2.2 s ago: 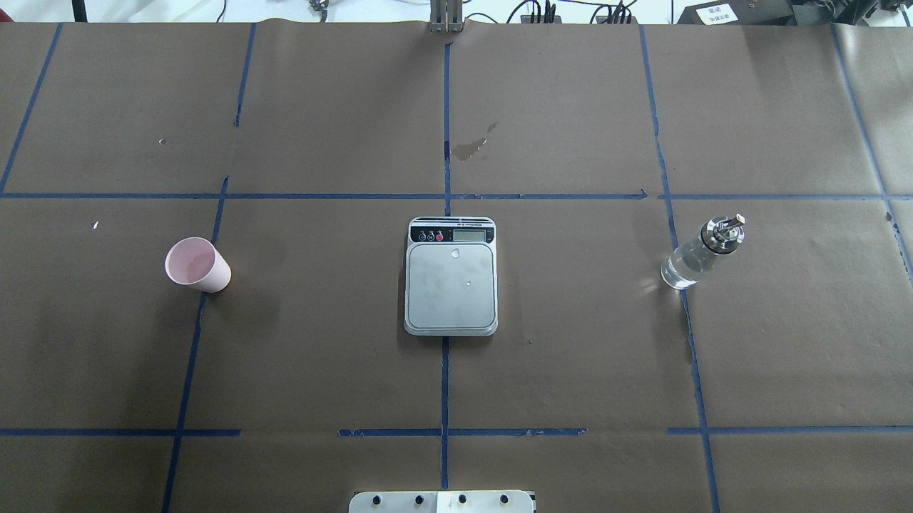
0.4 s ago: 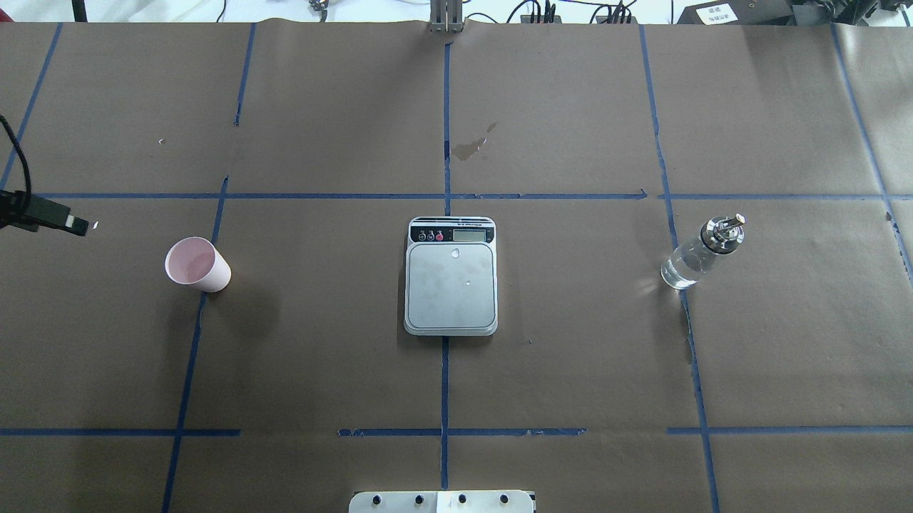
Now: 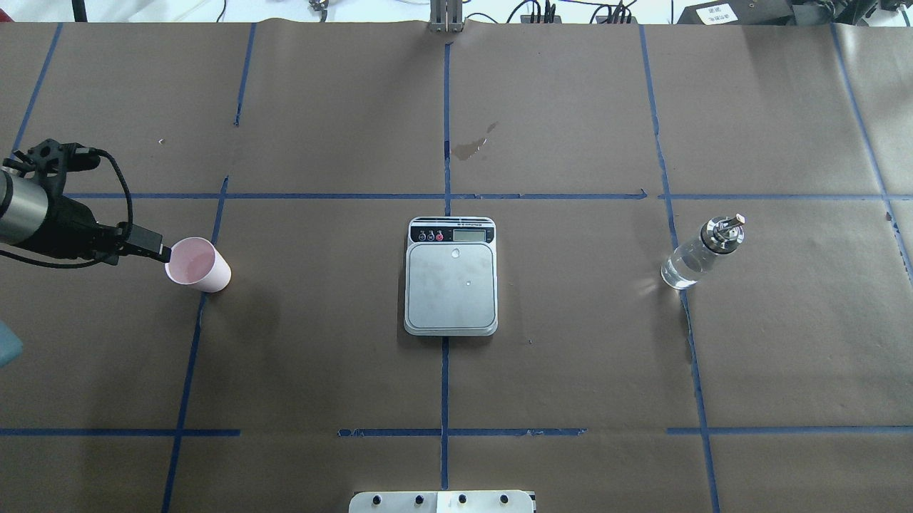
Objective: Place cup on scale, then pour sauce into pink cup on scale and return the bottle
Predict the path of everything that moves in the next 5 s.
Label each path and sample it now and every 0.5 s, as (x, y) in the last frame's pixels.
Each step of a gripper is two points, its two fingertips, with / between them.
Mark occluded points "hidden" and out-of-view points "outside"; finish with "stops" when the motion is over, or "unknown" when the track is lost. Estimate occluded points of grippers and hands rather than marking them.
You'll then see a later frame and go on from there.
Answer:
pink cup: (200, 265) (200, 265) (200, 265) (207, 264) (269, 264) (352, 264) (435, 265) (458, 266) (455, 268) stops
robot's left gripper: (118, 257)/(166, 256) (138, 266)/(183, 264) (156, 273)/(189, 272) (186, 269)/(187, 269) (255, 233)/(257, 233) (393, 242)/(395, 241) (438, 266)/(440, 265) (434, 270)/(436, 270) (431, 271)/(433, 270) (427, 272)/(435, 270) (411, 268)/(447, 261)
robot's right gripper: outside outside outside outside outside outside outside outside outside outside (899, 190)/outside

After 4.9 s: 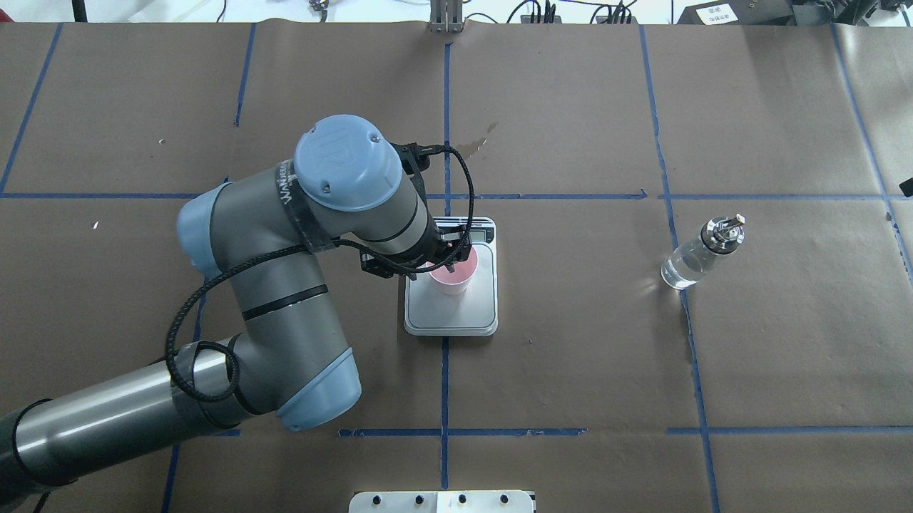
robot's left gripper: (414, 270)/(448, 263) (355, 224)/(394, 218) (279, 194)/(319, 194) (230, 170)/(272, 175) (168, 147)/(212, 159) (134, 158)/(176, 174) (127, 166)/(169, 182) (127, 164)/(169, 181) (128, 162)/(172, 179) stops
robot's right gripper: (903, 191)/outside (851, 194)/(899, 184) (786, 245)/(834, 238) (728, 291)/(780, 289) (686, 307)/(741, 304) (686, 294)/(743, 291) (679, 297)/(734, 293) (671, 291)/(725, 288) (663, 278)/(718, 274) (658, 257)/(712, 253) (659, 252)/(711, 250)

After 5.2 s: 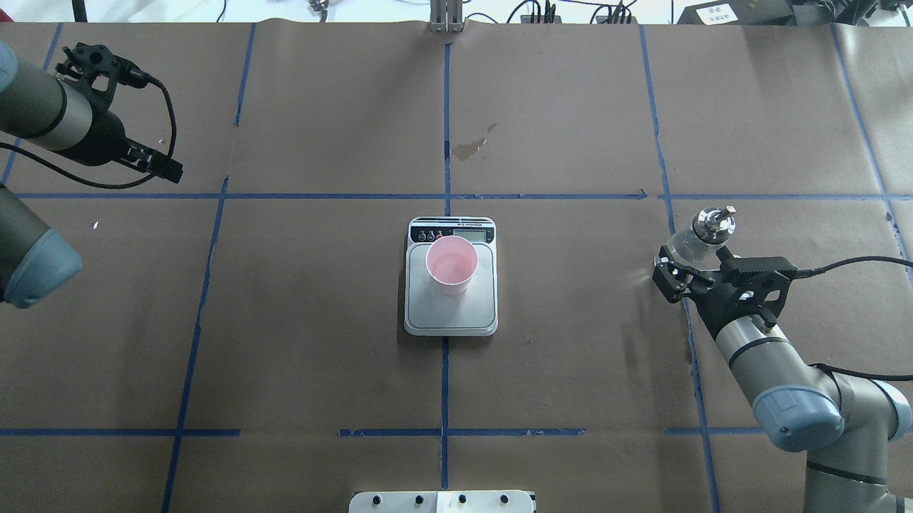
clear glass bottle with metal spout: (695, 247) (695, 247) (695, 244) (693, 242) (689, 230) (668, 212) (621, 196) (591, 188) (578, 193) (570, 204) (562, 214)
robot's right gripper: (663, 249)/(716, 247) (656, 239)/(708, 237) (653, 239)/(705, 237) (656, 238)/(696, 235) (655, 228)/(690, 224) (639, 210)/(679, 203) (605, 197)/(648, 187) (577, 192)/(618, 177) (578, 201)/(613, 179) (577, 215)/(605, 189) (575, 216)/(596, 188)

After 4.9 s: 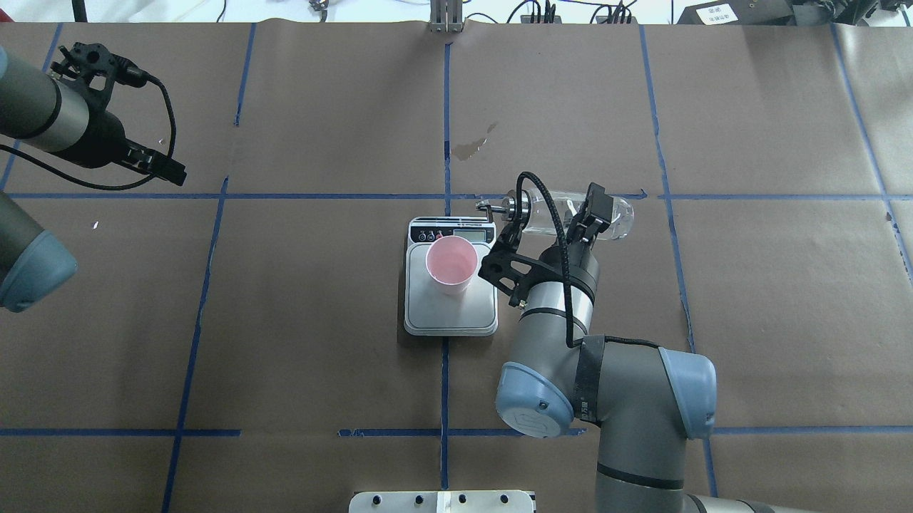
clear glass bottle with metal spout: (562, 214) (562, 213) (562, 208) (561, 206) (561, 206) (562, 204) (566, 202) (568, 221) (589, 235) (645, 245) (676, 257)
robot's right gripper: (575, 216)/(596, 188) (578, 212)/(592, 183) (582, 204)/(588, 175) (581, 199)/(582, 170) (581, 198)/(581, 169) (582, 196)/(583, 168) (582, 198)/(593, 170) (562, 219)/(594, 200) (572, 223)/(615, 216) (629, 230)/(673, 233) (643, 240)/(683, 244)

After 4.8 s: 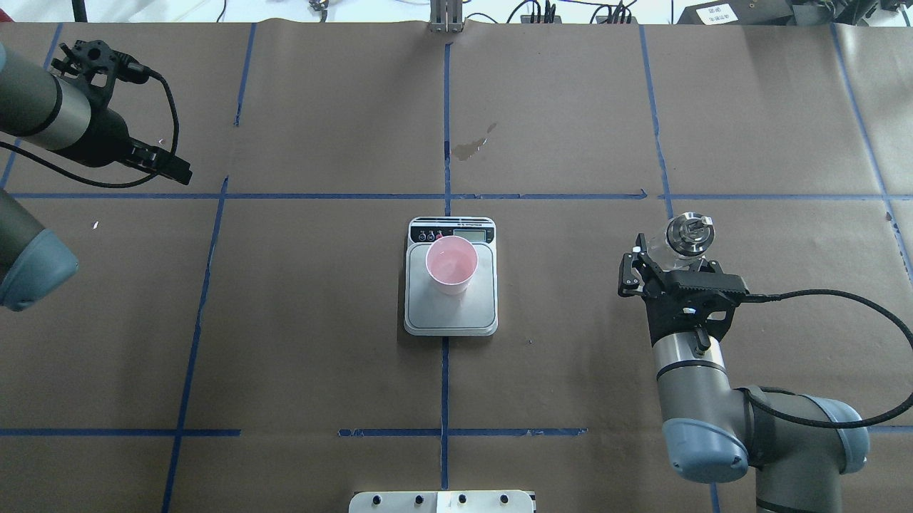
robot's right gripper: (642, 237)/(684, 240) (642, 247)/(681, 251) (647, 253)/(686, 257) (648, 253)/(686, 258) (654, 250)/(692, 255) (655, 251)/(693, 256) (655, 253)/(693, 258) (651, 255)/(696, 260) (648, 256)/(702, 263) (650, 270)/(706, 275) (672, 297)/(730, 298)

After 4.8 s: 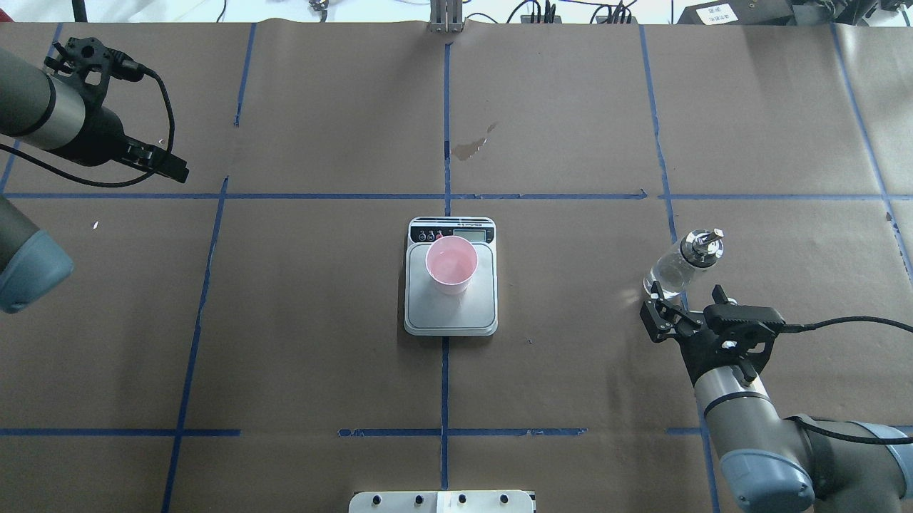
robot's left gripper: (131, 158)/(184, 176) (131, 157)/(184, 174) (130, 159)/(183, 176) (130, 161)/(182, 178) (129, 162)/(181, 179) (95, 155)/(145, 176) outside/(35, 143) outside outside outside outside
robot's right gripper: (658, 283)/(714, 287) (708, 315)/(768, 314) (753, 322)/(813, 319) (774, 288)/(833, 282) (779, 229)/(838, 218) (805, 159)/(866, 142) (873, 137)/outside outside outside outside outside

